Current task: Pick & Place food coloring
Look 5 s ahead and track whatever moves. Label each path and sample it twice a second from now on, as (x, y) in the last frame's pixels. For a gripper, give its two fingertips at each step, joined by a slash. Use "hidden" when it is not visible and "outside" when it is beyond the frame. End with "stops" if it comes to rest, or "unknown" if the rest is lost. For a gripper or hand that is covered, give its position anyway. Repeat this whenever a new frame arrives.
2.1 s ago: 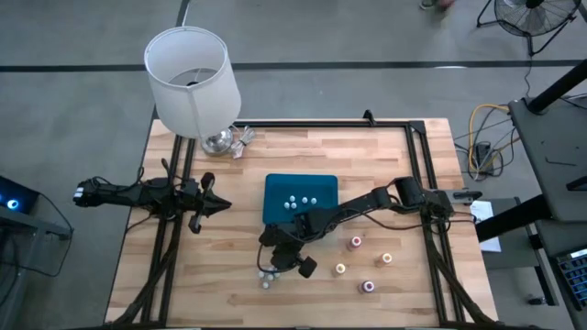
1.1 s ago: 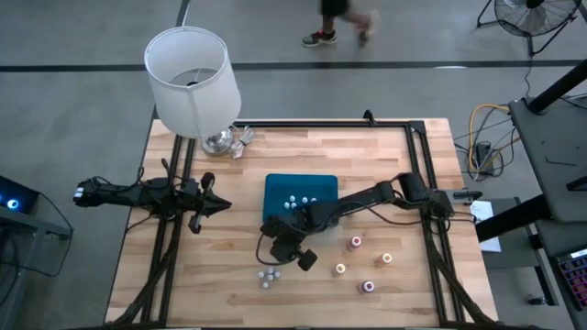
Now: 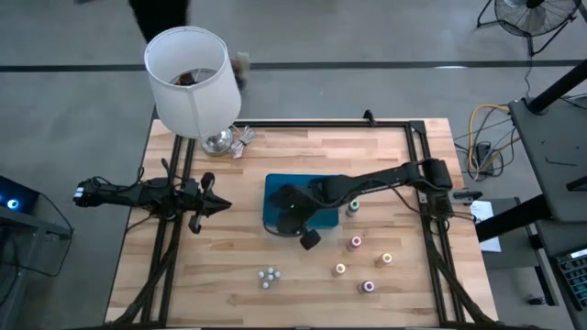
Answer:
robot's right gripper: (279, 231)/(278, 231) (295, 213)/(295, 213) (298, 205)/(298, 204) (298, 209)/(298, 209) (301, 216)/(303, 211) (297, 220)/(304, 213) (294, 222)/(301, 215) (297, 221)/(305, 214) (295, 220)/(304, 213) (295, 217)/(303, 210) (283, 239)/(284, 234)

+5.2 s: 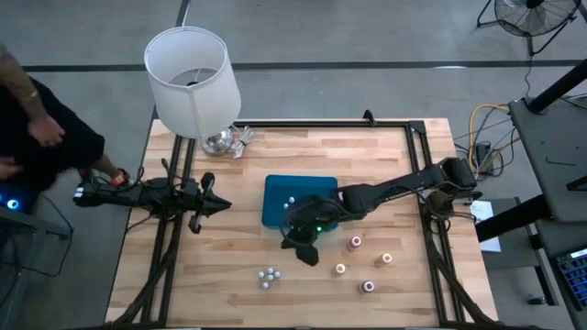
robot's right gripper: (282, 248)/(282, 246) (286, 268)/(286, 268) (286, 280)/(281, 270) (279, 283)/(273, 271) (280, 275)/(276, 263) (280, 280)/(275, 268) (280, 281)/(275, 269) (279, 281)/(275, 270) (278, 280)/(275, 271) (278, 274)/(278, 273) (278, 273)/(278, 273)

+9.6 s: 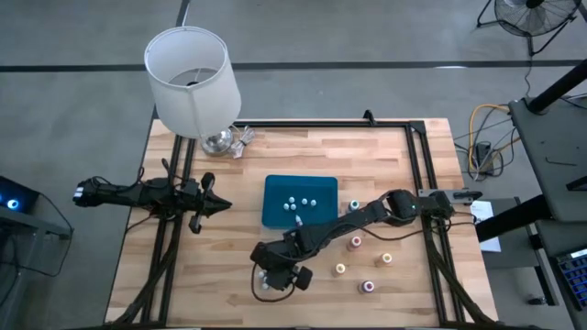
robot's right gripper: (275, 280)/(268, 276) (273, 278)/(267, 274) (274, 278)/(268, 275) (274, 278)/(269, 275) (274, 279)/(271, 277) (275, 279)/(273, 277) (280, 276)/(278, 274) (279, 259)/(277, 257) (285, 224)/(285, 222) (296, 206)/(295, 204) (296, 202)/(296, 202)

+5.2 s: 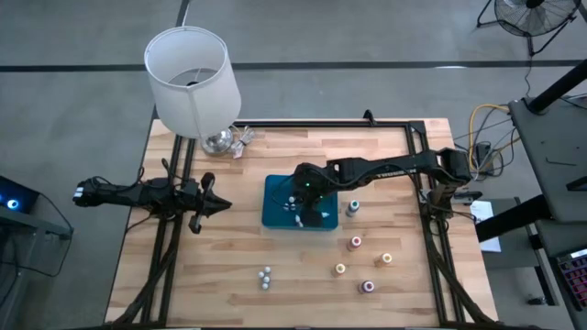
robot's right gripper: (296, 202)/(296, 201) (297, 219)/(297, 217) (284, 253)/(282, 245) (283, 266)/(280, 255) (275, 267)/(271, 256) (279, 275)/(271, 266) (275, 277)/(265, 270) stops

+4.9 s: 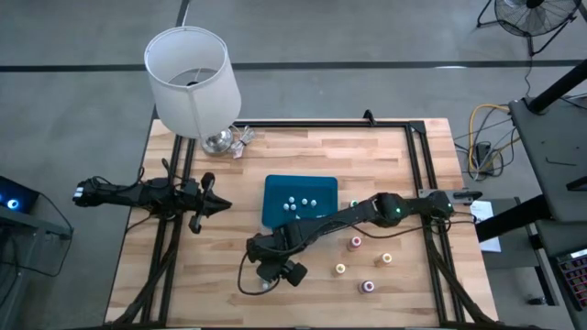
robot's right gripper: (274, 274)/(265, 267) (271, 274)/(262, 266) (269, 273)/(260, 265) (273, 273)/(264, 266) (271, 274)/(263, 268) (267, 272)/(265, 269) (268, 270)/(266, 268) (269, 256)/(268, 254) (270, 238)/(269, 236) (290, 218)/(290, 216) (301, 207)/(301, 205)

